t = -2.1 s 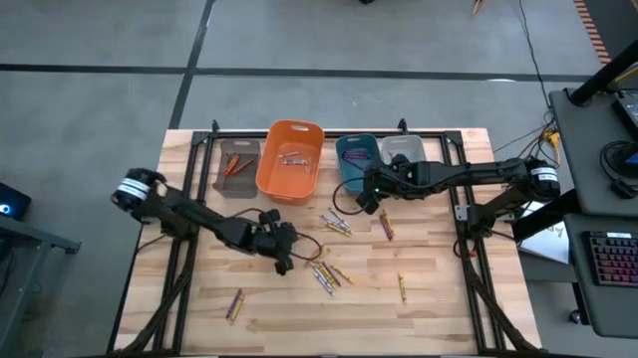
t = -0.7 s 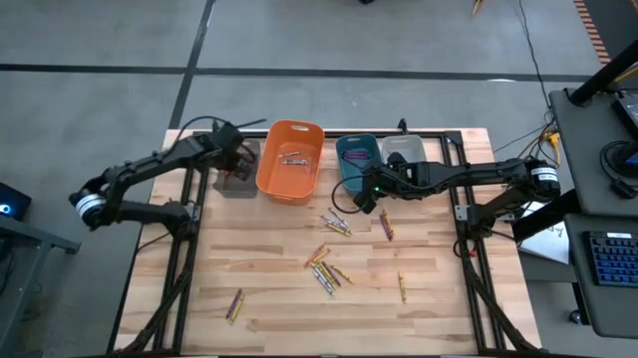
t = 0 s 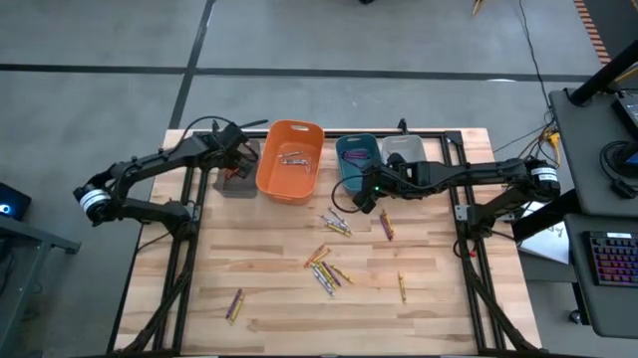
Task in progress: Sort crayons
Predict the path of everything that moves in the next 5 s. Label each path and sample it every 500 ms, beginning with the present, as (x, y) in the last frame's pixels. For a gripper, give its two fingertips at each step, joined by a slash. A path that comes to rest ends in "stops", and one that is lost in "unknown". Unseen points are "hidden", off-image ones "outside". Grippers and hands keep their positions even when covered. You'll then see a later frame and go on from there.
yellow crayon: (402, 287) (402, 287) (402, 287) (402, 287) (402, 287) (402, 287) (399, 286) (377, 239) hidden hidden (401, 164)
robot's left gripper: (229, 156)/(232, 158) (248, 148)/(251, 150) (261, 144)/(264, 147) (265, 138)/(267, 141) stops
robot's right gripper: (362, 184)/(368, 177) (359, 196)/(365, 190) (362, 229)/(367, 225) (378, 265)/(385, 262) (397, 293)/(405, 291) (399, 293)/(406, 288) (399, 286)/(399, 286) (375, 241)/(375, 241) (367, 162)/(367, 162) (408, 152)/(408, 152) (408, 161)/(408, 161)

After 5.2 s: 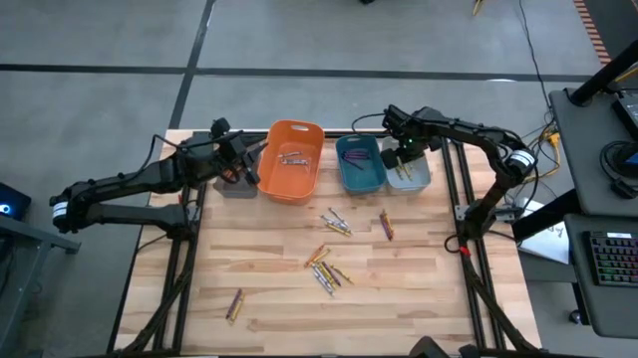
robot's left gripper: (265, 139)/(267, 143) (265, 142)/(267, 145) (272, 159)/(274, 163) (277, 192)/(278, 195) (274, 234)/(276, 237) (252, 267)/(254, 269) (238, 287)/(240, 290) (232, 288)/(235, 290) stops
robot's right gripper: (406, 160)/(406, 160) (402, 160)/(406, 158) (396, 155)/(404, 152) (383, 146)/(390, 141) (374, 152)/(381, 145) (366, 166)/(371, 158) (362, 173)/(368, 165) stops

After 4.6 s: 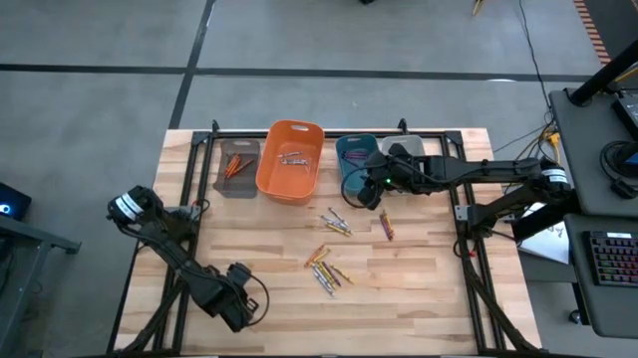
purple crayon: hidden hidden hidden hidden (290, 227) (313, 199) hidden hidden hidden hidden hidden
robot's left gripper: (232, 291)/(237, 296) (232, 287)/(237, 291) (235, 286)/(236, 287) (251, 263)/(251, 263) (289, 228)/(289, 228) (314, 198)/(314, 198) (321, 197)/(321, 197) (318, 191)/(320, 197) (293, 173)/(297, 183) (289, 177)/(293, 186) (292, 180)/(296, 189)
robot's right gripper: (362, 177)/(367, 169) (361, 177)/(366, 169) (362, 177)/(367, 170) (363, 181)/(368, 175) (338, 208)/(340, 200) (321, 210)/(321, 199) (312, 205)/(313, 196) (312, 198)/(312, 198) (340, 156)/(341, 156) (360, 153)/(360, 153) (357, 153)/(357, 153)

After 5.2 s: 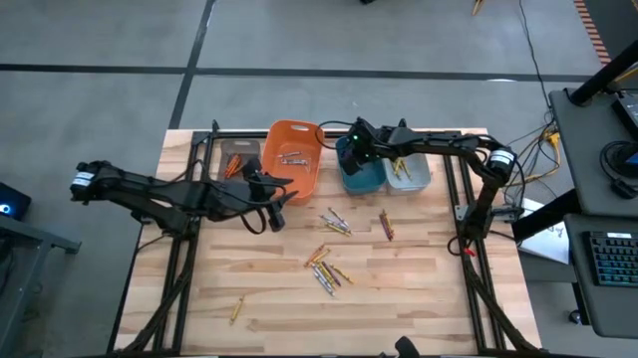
orange crayon: (314, 256) (314, 256) (314, 256) (314, 256) (314, 256) (314, 256) (314, 256) (314, 256) (314, 255) (313, 252) (311, 240)
robot's left gripper: (293, 181)/(297, 190) (294, 182)/(298, 191) (297, 188)/(300, 198) (293, 211)/(294, 222) (283, 228)/(280, 237) (280, 221)/(279, 231) (285, 222)/(284, 232) stops
robot's right gripper: (356, 154)/(356, 154) (356, 157)/(361, 153) (358, 182)/(365, 176) (347, 239)/(352, 233) (340, 249)/(342, 241) (335, 245)/(336, 236) (336, 250)/(337, 242) (326, 250)/(326, 241) (326, 257)/(325, 249) (325, 253)/(325, 248) (325, 249)/(325, 249)

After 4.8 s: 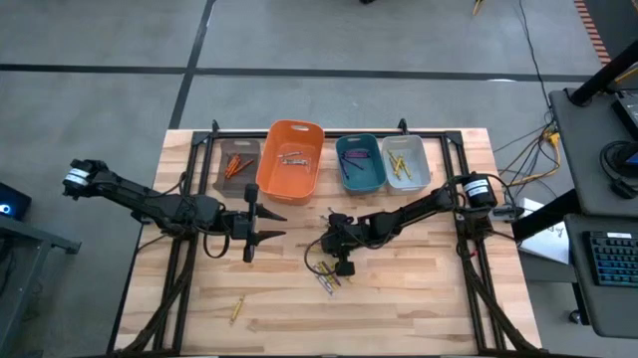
orange crayon: (312, 249) (309, 230) stops
robot's left gripper: (287, 221)/(286, 232) (287, 220)/(286, 230) (287, 216)/(286, 226) (287, 216)/(286, 226) (287, 216)/(287, 226) (289, 219)/(289, 229) (294, 226)/(294, 236) (304, 226)/(304, 235) stops
robot's right gripper: (325, 250)/(325, 249) (327, 243)/(327, 242) (358, 184)/(358, 184) (407, 157)/(407, 157) (408, 159)/(409, 159) (404, 158)/(411, 155) (385, 157)/(392, 152) (368, 159)/(375, 154) (366, 165)/(372, 159) stops

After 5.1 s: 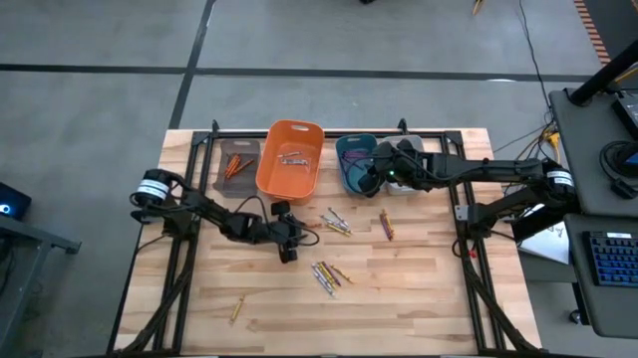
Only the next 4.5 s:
orange crayon: (307, 226) (307, 226) (306, 227) (298, 217) (285, 200) (274, 187) hidden hidden hidden hidden
robot's left gripper: (303, 226)/(305, 235) (303, 229)/(305, 238) (304, 228)/(305, 237) (304, 234)/(305, 236) (302, 230)/(302, 230) (261, 167)/(261, 168) (231, 154)/(231, 154) (231, 157)/(232, 158) (230, 156)/(234, 159) (246, 152)/(250, 155)
robot's right gripper: (365, 166)/(372, 160) (364, 171)/(369, 165) (364, 171)/(369, 165) (364, 172)/(369, 166) (362, 176)/(368, 170) (360, 175)/(366, 169) (360, 175)/(365, 169) (360, 175)/(365, 169) (360, 175)/(365, 169) (353, 195)/(358, 190)

